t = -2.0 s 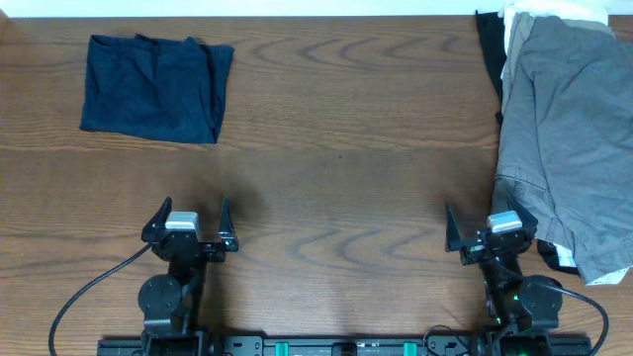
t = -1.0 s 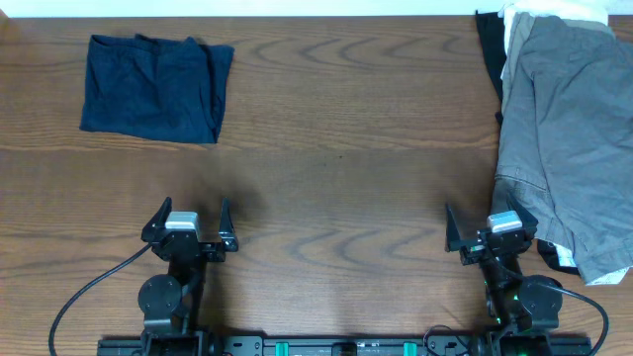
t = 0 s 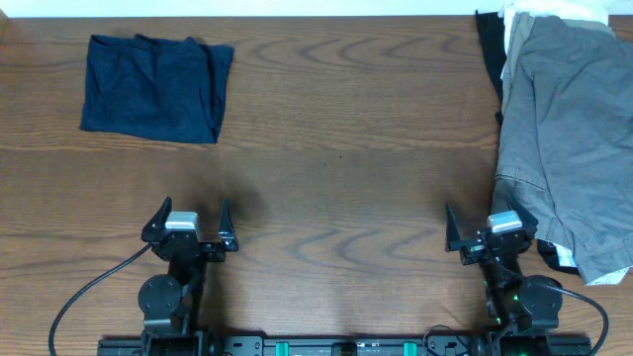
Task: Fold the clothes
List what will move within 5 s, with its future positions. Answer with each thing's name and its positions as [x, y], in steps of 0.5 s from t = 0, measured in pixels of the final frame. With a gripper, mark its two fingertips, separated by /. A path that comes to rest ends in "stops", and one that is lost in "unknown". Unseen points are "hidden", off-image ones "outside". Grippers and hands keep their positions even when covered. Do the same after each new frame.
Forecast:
grey shorts: [576, 143] [576, 143] [576, 143] [576, 143] [576, 143] [576, 143] [576, 143] [576, 143] [579, 141] [558, 133] [463, 129]
robot's left gripper: [176, 199]/[229, 201] [176, 199]/[229, 201] [177, 199]/[229, 202] [170, 161]/[225, 164] [205, 138]/[251, 141] [256, 136]/[296, 144] [268, 141]/[312, 154] [268, 140]/[311, 154] [268, 140]/[311, 154] [240, 132]/[287, 140] [194, 138]/[244, 138]
robot's right gripper: [448, 205]/[503, 192] [451, 203]/[506, 191] [458, 193]/[516, 183] [465, 118]/[525, 108] [453, 92]/[506, 83] [528, 99]/[573, 101] [532, 133]/[564, 137] [549, 139]/[560, 141] [557, 141]/[557, 141] [504, 78]/[504, 78] [364, 82]/[364, 82]

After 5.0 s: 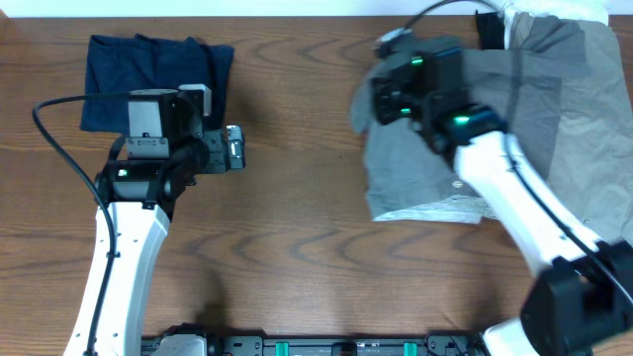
grey shorts: [463, 129] [383, 129] [363, 136] [363, 136] [363, 136] [363, 136] [363, 134] [364, 131] stops
robot's left gripper: [194, 138]/[244, 138] [172, 146]/[222, 141] [173, 151]/[222, 145] [233, 159]/[279, 163] [261, 165]/[304, 174] [262, 164]/[304, 173] [261, 161]/[303, 170] [260, 160]/[303, 169] [260, 161]/[302, 170] [255, 159]/[300, 168] [250, 164]/[296, 170]
robot's right gripper: [364, 82]/[364, 82] [263, 116]/[263, 116] [295, 103]/[336, 84] [397, 69]/[442, 67] [412, 81]/[445, 80] [419, 83]/[430, 82] [409, 47]/[409, 47] [335, 10]/[379, 4] [396, 50]/[451, 44] [461, 126]/[514, 134] [451, 163]/[493, 171]

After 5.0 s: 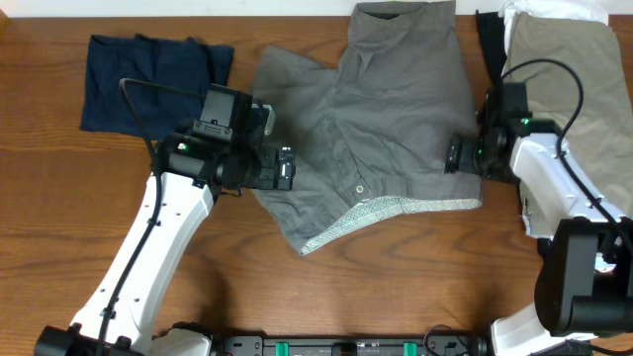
grey shorts: [364, 129] [364, 128] [374, 127] [413, 141] [438, 153] [438, 153] [428, 158] [397, 177] [383, 186] [371, 193] [371, 193]
robot's left gripper: [250, 164]/[296, 170] [250, 164]/[297, 169] [253, 166]/[299, 170] [259, 147]/[304, 152] [259, 145]/[300, 146] [269, 145]/[296, 144] [270, 169]/[271, 169] [240, 231]/[241, 230] [234, 244]/[235, 244] [192, 226]/[227, 206] [240, 122]/[283, 118]
robot's right gripper: [451, 163]/[493, 171] [470, 173]/[472, 173] [489, 132]/[489, 132] [562, 129]/[562, 129] [555, 121]/[603, 141] [502, 112]/[550, 125] [478, 108]/[526, 117] [441, 100]/[488, 101] [432, 100]/[478, 100] stops

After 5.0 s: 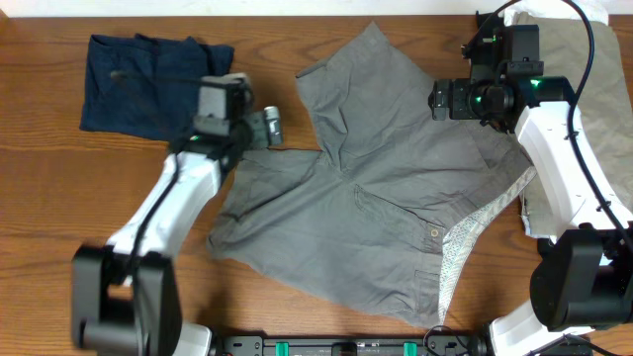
grey shorts: [371, 193] [371, 193] [371, 193] [371, 193] [346, 193] [334, 188] [331, 187] [331, 187] [338, 176] [355, 152] [358, 147]
robot's left gripper: [240, 122]/[283, 118] [281, 78]/[322, 81] [295, 83]/[331, 87] [308, 72]/[318, 73] [248, 91]/[249, 91] [181, 97]/[222, 85] [174, 125]/[220, 113] [172, 125]/[218, 114] [190, 126]/[237, 120] [209, 129]/[253, 127] [195, 154]/[245, 144]
robot's right gripper: [430, 100]/[477, 99] [427, 102]/[473, 101] [427, 106]/[473, 105] [427, 109]/[473, 107] [427, 107]/[473, 105] [432, 108]/[458, 107] [410, 150]/[437, 148] [404, 157]/[442, 153] [400, 101]/[441, 99] [424, 75]/[465, 76] [446, 65]/[499, 66]

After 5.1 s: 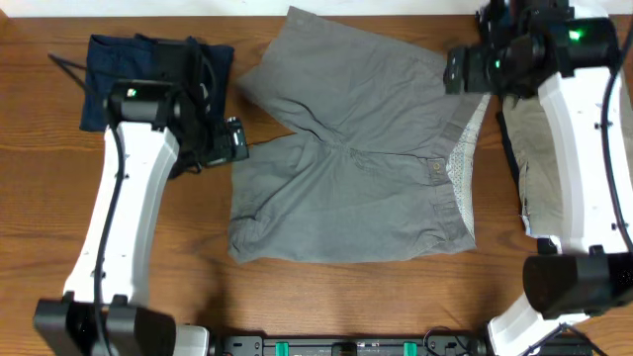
robot's left gripper: [192, 164]/[244, 152] [225, 232]/[272, 217] [230, 249]/[274, 232] [246, 252]/[268, 243] [261, 254]/[262, 253] [262, 253]/[263, 253] [262, 252]/[263, 252] [247, 232]/[248, 232] [229, 221]/[230, 221] [255, 105]/[256, 105] [265, 84]/[274, 83]
robot's right gripper: [446, 82]/[501, 84] [421, 163]/[475, 166] [415, 219]/[462, 223] [415, 238]/[458, 244] [418, 238]/[459, 244] [433, 242]/[456, 246] [445, 251]/[445, 251] [463, 221]/[463, 221] [465, 220]/[465, 220] [467, 150]/[467, 150] [458, 117]/[463, 118]

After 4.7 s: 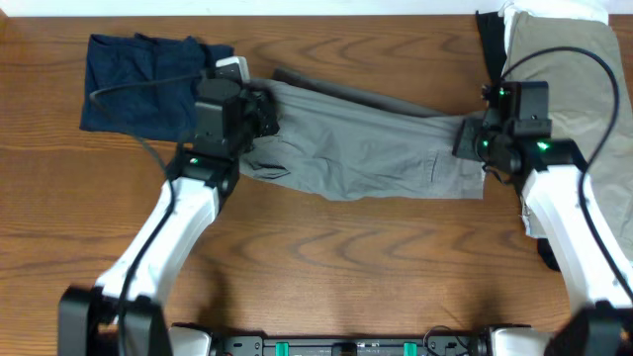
grey shorts: [361, 143] [362, 136] [363, 132] [363, 132] [362, 131] [360, 131] [357, 134] [353, 139] [349, 143] stops
robot's left gripper: [265, 93]/[266, 93] [239, 81]/[280, 72] [239, 103]/[283, 98] [246, 124]/[289, 125] [258, 123]/[278, 125] [253, 150]/[254, 150] [238, 178]/[239, 178] [214, 207]/[253, 200] [200, 186]/[240, 173] [215, 172]/[250, 162] [226, 153]/[257, 146]
robot's right gripper: [465, 134]/[465, 134] [451, 105]/[488, 114] [446, 120]/[485, 125] [439, 137]/[478, 141] [439, 138]/[478, 141] [439, 139]/[478, 142] [440, 143]/[477, 146] [440, 128]/[477, 130] [422, 135]/[458, 132] stops

